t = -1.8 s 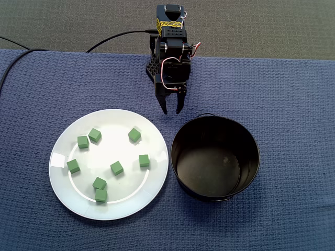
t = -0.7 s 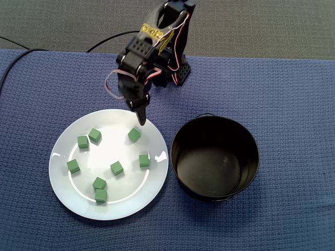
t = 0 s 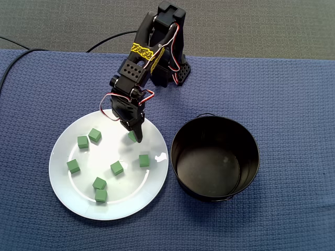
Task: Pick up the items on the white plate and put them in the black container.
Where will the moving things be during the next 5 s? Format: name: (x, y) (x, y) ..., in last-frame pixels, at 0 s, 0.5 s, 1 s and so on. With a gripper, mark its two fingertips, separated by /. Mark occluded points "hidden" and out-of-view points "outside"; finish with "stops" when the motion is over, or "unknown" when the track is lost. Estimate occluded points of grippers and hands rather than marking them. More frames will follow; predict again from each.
green cube: (135, 135) (132, 134) (136, 134) (164, 142) (191, 150) (204, 162) (208, 176) (208, 179) stops
gripper: (125, 127)/(131, 137) (125, 132)/(131, 141) (125, 131)/(126, 132) (141, 115)/(142, 115) (199, 152)/(201, 152) (200, 156)/(209, 159) (155, 126)/(160, 138) (131, 135)/(127, 153) (132, 141)/(129, 159) (145, 147)/(145, 162) (143, 149)/(144, 158)

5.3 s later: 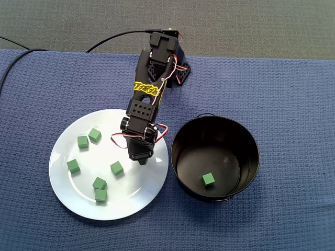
green cube: hidden hidden (185, 106) (199, 133) (203, 158) (201, 164) stops
green cube: (117, 168) (117, 168) (117, 168) (117, 168) (117, 168) (117, 168) (117, 168) (117, 168) (117, 168) (117, 168) (119, 156)
gripper: (141, 149)/(141, 153) (130, 146)/(130, 148) (164, 111)/(165, 112) (198, 138)/(199, 139) (197, 147)/(202, 151) (169, 120)/(179, 133) (118, 138)/(124, 154) (105, 153)/(107, 169) (109, 159)/(112, 173) (109, 162)/(111, 171) (112, 161)/(113, 163)

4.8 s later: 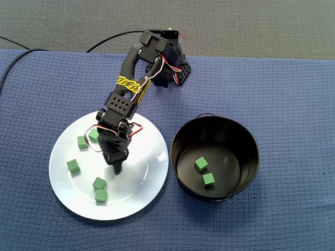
green cube: (117, 167) (122, 139) (139, 120) (202, 139) (218, 153) (228, 161) stops
gripper: (111, 162)/(112, 167) (108, 159)/(108, 160) (140, 115)/(140, 115) (197, 142)/(198, 142) (196, 153)/(205, 158) (149, 131)/(158, 141) (102, 106)/(108, 118) (97, 113)/(92, 127) (99, 117)/(90, 131) (103, 121)/(94, 134) (100, 123)/(95, 130)

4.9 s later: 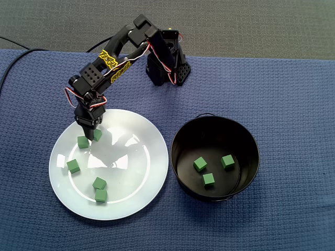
green cube: (96, 134) (85, 127) (74, 119) (146, 125) (219, 143) (208, 167) stops
gripper: (101, 123)/(95, 131) (98, 124)/(98, 125) (75, 118)/(73, 119) (132, 123)/(133, 123) (227, 146)/(228, 146) (211, 157)/(223, 161) (165, 127)/(176, 133) (79, 106)/(66, 116) (79, 119)/(67, 130) (75, 131)/(69, 145) (88, 134)/(85, 150)

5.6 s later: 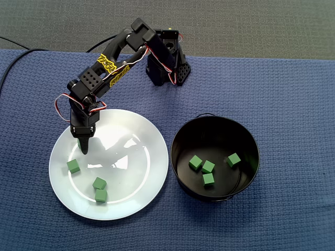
green cube: (83, 143) (82, 143) (62, 132) (89, 123) (193, 131) (203, 140) (201, 149) (199, 156) stops
gripper: (84, 136)/(83, 146) (82, 137)/(82, 139) (70, 134)/(69, 136) (89, 123)/(89, 123) (192, 131)/(194, 131) (197, 140)/(200, 141) (184, 129)/(199, 140) (122, 113)/(110, 130) (102, 131)/(83, 141) (90, 142)/(70, 151) (87, 151)/(68, 161)

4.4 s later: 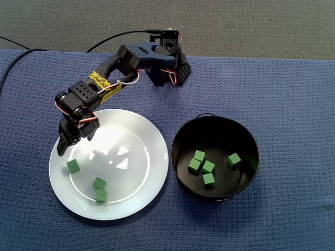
green cube: (73, 166) (73, 166) (73, 166) (74, 166) (75, 165) (76, 164) (76, 164) (76, 164) (77, 164) (88, 160) (138, 142)
gripper: (92, 140)/(71, 149) (88, 149)/(68, 158) (85, 154)/(69, 162) (84, 157)/(73, 162) (83, 158)/(77, 161) (79, 157)/(78, 157) (82, 154)/(65, 159) (90, 157)/(76, 162) (88, 159)/(86, 160) (79, 160)/(77, 160) (123, 144)/(123, 145)

